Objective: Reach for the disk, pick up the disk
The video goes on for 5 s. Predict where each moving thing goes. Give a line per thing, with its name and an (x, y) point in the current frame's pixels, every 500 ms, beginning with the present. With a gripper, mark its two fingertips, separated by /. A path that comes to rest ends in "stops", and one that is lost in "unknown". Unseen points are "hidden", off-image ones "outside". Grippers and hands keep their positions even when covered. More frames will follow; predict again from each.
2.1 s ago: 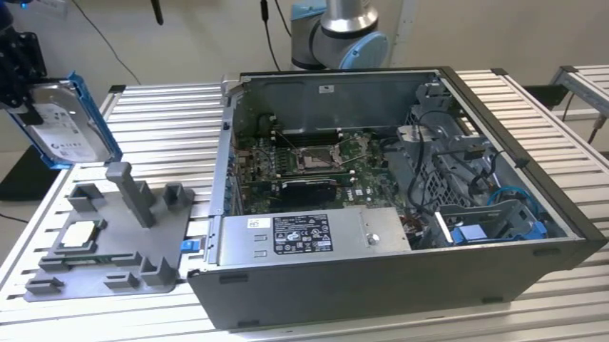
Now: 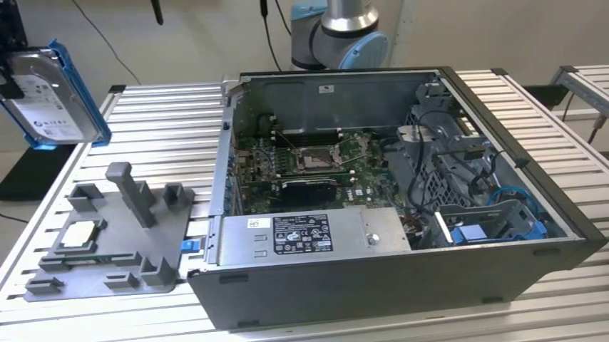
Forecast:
hard disk in blue caddy: (47, 96) (43, 90) (39, 85) (34, 75) (29, 67) (23, 57) (17, 48) (12, 38) (8, 32) (6, 28) (4, 24)
gripper: (20, 98)/(20, 98) (15, 91)/(15, 91) (10, 84)/(10, 84) (4, 77)/(4, 77) outside outside outside outside outside outside outside

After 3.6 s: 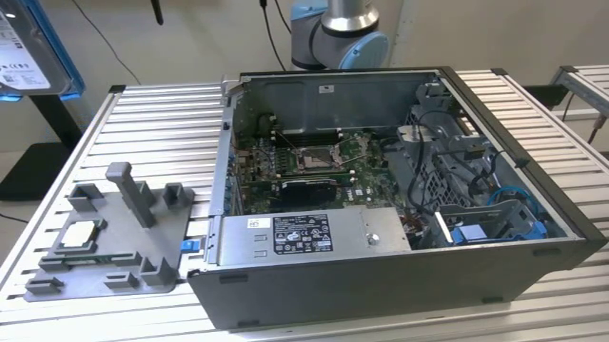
hard disk in blue caddy: (10, 36) (8, 31) (5, 27) (5, 24) (7, 23) (9, 23) (17, 23) (26, 22) (35, 22) (44, 22) (56, 21)
gripper: outside outside outside outside outside outside outside outside outside (7, 16)/(7, 16) (20, 16)/(20, 16)

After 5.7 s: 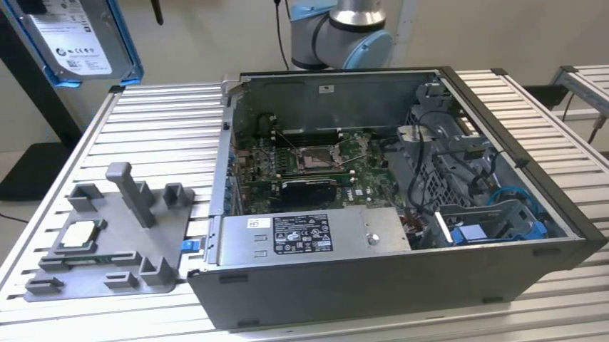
hard disk in blue caddy: (73, 21) (84, 21) (97, 20) (108, 19) (118, 19) (130, 19) (141, 18) (154, 18) (168, 17) (181, 17) (193, 16)
gripper: (41, 15)/(41, 15) (54, 14)/(54, 14) (67, 14)/(67, 14) (79, 14)/(79, 14) (90, 13)/(90, 13) (103, 13)/(103, 13) (116, 12)/(116, 12) (129, 12)/(129, 12) (144, 11)/(144, 11) (157, 11)/(157, 11) (170, 10)/(170, 10)

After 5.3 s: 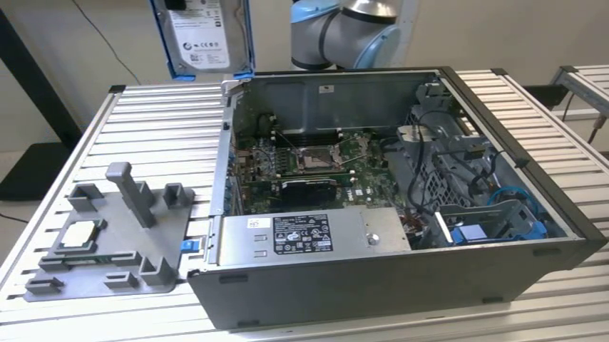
hard disk in blue caddy: (200, 16) (213, 16) (227, 15) (240, 15) (254, 15) (267, 14) (280, 14) (294, 13) (308, 12) (319, 12) (330, 12)
gripper: (178, 10)/(178, 10) (192, 10)/(192, 10) (205, 9)/(205, 9) (219, 9)/(219, 9) (233, 8)/(233, 8) (247, 8)/(247, 8) (260, 8)/(260, 8) (274, 7)/(274, 7) (288, 7)/(288, 7) (301, 6)/(301, 6) (314, 6)/(314, 6)

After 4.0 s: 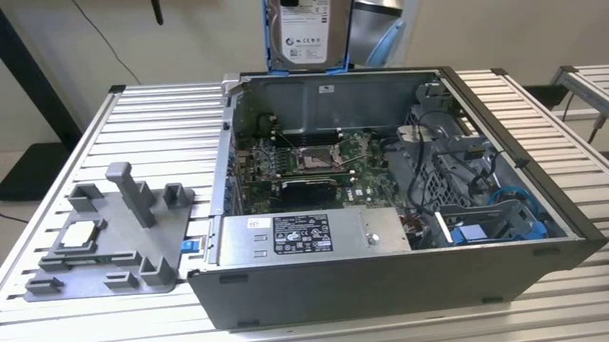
hard disk in blue caddy: (308, 12) (319, 12) (330, 12) (345, 12) (360, 11) (374, 11) (389, 11) (402, 10) (414, 10) (425, 10) (437, 10)
gripper: (288, 7)/(288, 7) (301, 6)/(301, 6) (314, 6)/(314, 6) (326, 6)/(326, 6) (340, 5)/(340, 5) (354, 5)/(354, 5) (370, 4)/(370, 4) (385, 4)/(385, 4) (398, 4)/(398, 4) (410, 3)/(410, 3) (420, 3)/(420, 3)

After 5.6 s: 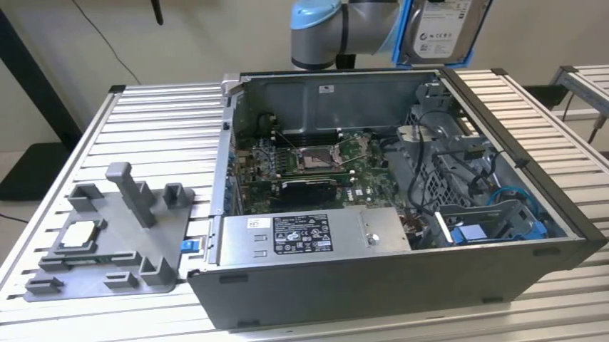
hard disk in blue caddy: (447, 9) (451, 9) (453, 9) (454, 9) (456, 11) (460, 13) (463, 16) (466, 20) (470, 23) (474, 26) (477, 28)
gripper: (430, 3)/(430, 3) (434, 3)/(434, 3) (435, 3)/(435, 3) (436, 3)/(436, 3) (438, 5)/(438, 5) (440, 7)/(440, 7) (444, 10)/(444, 10) (447, 12)/(447, 12) (450, 15)/(450, 15) (453, 18)/(453, 18) (456, 20)/(456, 20)

